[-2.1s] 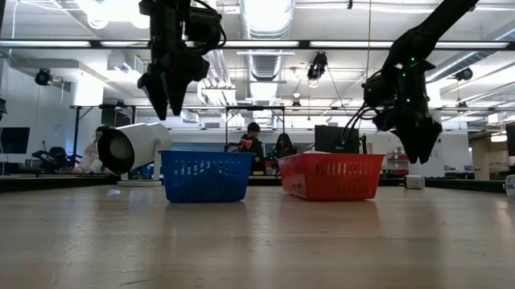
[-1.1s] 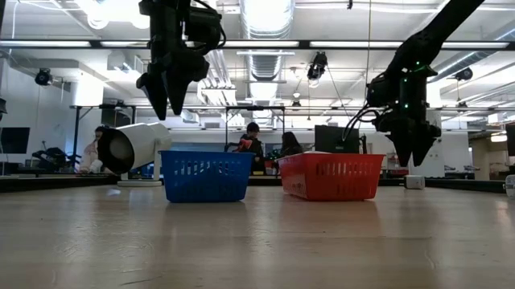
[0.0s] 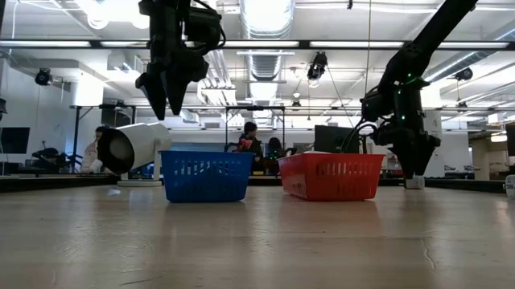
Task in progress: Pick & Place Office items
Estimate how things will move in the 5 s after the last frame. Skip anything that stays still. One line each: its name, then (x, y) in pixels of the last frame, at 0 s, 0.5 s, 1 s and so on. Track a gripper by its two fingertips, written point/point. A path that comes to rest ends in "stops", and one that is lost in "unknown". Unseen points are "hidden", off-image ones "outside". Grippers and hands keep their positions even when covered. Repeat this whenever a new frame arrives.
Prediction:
white power adapter: (414, 182) (409, 182) (404, 181) (391, 182) (391, 182) (391, 182) (389, 182) (386, 182) (383, 182) (364, 142) (339, 88)
robot's right gripper: (409, 179)/(418, 179) (413, 180)/(417, 180) (403, 171)/(405, 171) (382, 152)/(382, 152) (377, 158)/(384, 162) (384, 165)/(398, 171) (389, 175)/(402, 181) (386, 188)/(397, 192) (377, 187)/(384, 189) (374, 177)/(379, 179) (333, 94)/(337, 99)

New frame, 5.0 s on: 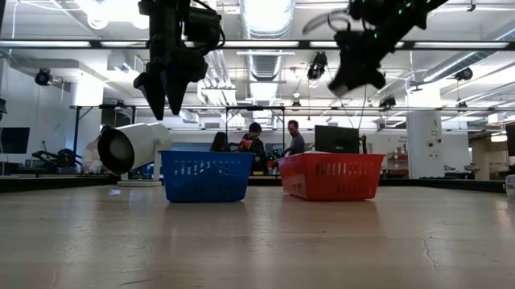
white power adapter: (339, 88) (320, 78) (344, 123) (332, 134) (327, 144) (327, 149) stops
robot's left gripper: (159, 119)/(174, 114) (159, 119)/(175, 114) (160, 119)/(174, 114) (160, 119)/(174, 114) (159, 119)/(174, 114) (160, 119)/(172, 114) (177, 119)/(187, 113) (198, 116)/(209, 105) (202, 115)/(213, 103) (206, 112)/(220, 99) (207, 111)/(219, 97)
robot's right gripper: (333, 94)/(337, 99) (312, 74)/(314, 82) (341, 124)/(343, 131) (320, 132)/(321, 138) (322, 131)/(330, 149) (319, 97)/(323, 107) (363, 96)/(368, 102) (448, 110)/(447, 116) (511, 90)/(503, 106) outside (486, 125)/(473, 135)

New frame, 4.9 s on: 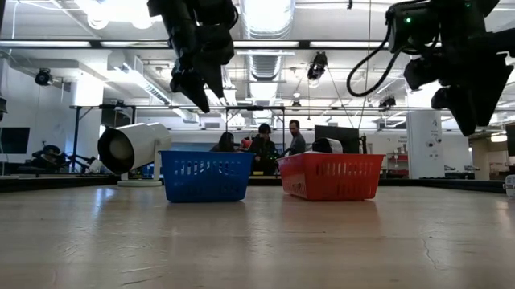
teal and white box-shaped item: (513, 185) (513, 185) (513, 185) (513, 185) (513, 185) (488, 185) (420, 184) (377, 182) stops
robot's left gripper: (207, 111)/(219, 97) (207, 111)/(219, 97) (207, 111)/(219, 97) (208, 111)/(218, 97) (208, 111)/(217, 97) (202, 117)/(210, 104) (191, 123)/(200, 112) stops
robot's right gripper: (487, 124)/(473, 135) outside (510, 152)/(507, 161) outside outside outside (420, 178)/(420, 178) (423, 158)/(423, 158) (362, 140)/(366, 140) (363, 143)/(375, 146) (367, 156)/(380, 158)

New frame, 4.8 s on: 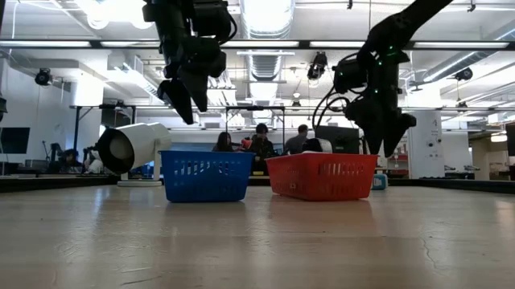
robot's right gripper: (374, 155)/(387, 157) (366, 157)/(379, 159) (370, 162)/(383, 165) (381, 171)/(384, 173) (383, 180)/(380, 180) (369, 170)/(367, 171) (371, 171)/(369, 171) (371, 172)/(369, 173) (372, 175)/(371, 176) (374, 176)/(372, 177) (376, 180)/(374, 180)

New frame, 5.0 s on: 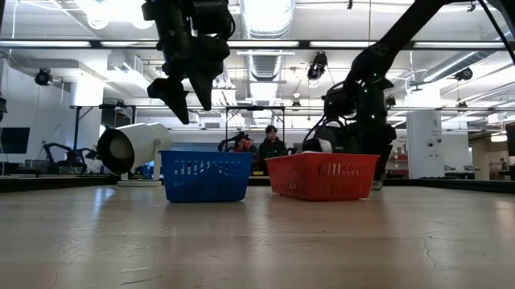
white power adapter: (318, 149) (318, 149) (318, 149) (318, 149) (318, 149) (318, 149) (318, 149) (318, 149) (320, 149) (327, 150) (336, 151)
teal and white box-shaped item: (373, 182) (369, 181) (369, 181) (369, 181) (369, 181) (362, 176) (344, 146) (328, 107) (319, 102) (312, 121) (307, 142)
robot's left gripper: (186, 123)/(206, 110) (186, 123)/(206, 110) (186, 123)/(206, 110) (186, 123)/(206, 109) (185, 123)/(205, 109) (183, 123)/(203, 109) (182, 123)/(202, 110) (180, 124)/(197, 111) (180, 124)/(196, 111) (176, 124)/(192, 112) (173, 124)/(189, 112)
robot's right gripper: (376, 180)/(374, 180) (376, 182)/(375, 182) (370, 179)/(369, 179) (366, 179)/(367, 179) (364, 179)/(365, 179) (366, 180)/(367, 179) (344, 145)/(345, 145) (325, 94)/(326, 103) (322, 94)/(322, 105) (305, 106)/(305, 116) (303, 114)/(304, 132)

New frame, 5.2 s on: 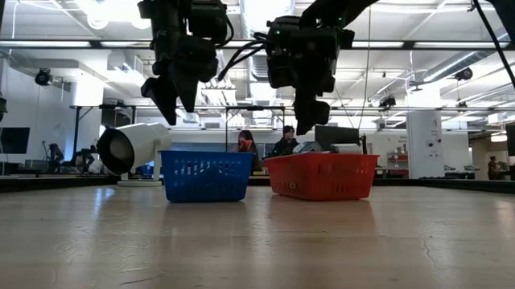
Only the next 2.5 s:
robot's left gripper: (172, 124)/(188, 112) (176, 121)/(189, 109) (206, 41)/(210, 14) (177, 61)/(183, 26) (164, 126)/(167, 94) (153, 149)/(152, 122)
robot's right gripper: (299, 110)/(301, 132) (303, 78)/(309, 104) (339, 44)/(346, 59) (359, 105)/(361, 119) (398, 171)/(398, 180) (385, 168)/(388, 173)

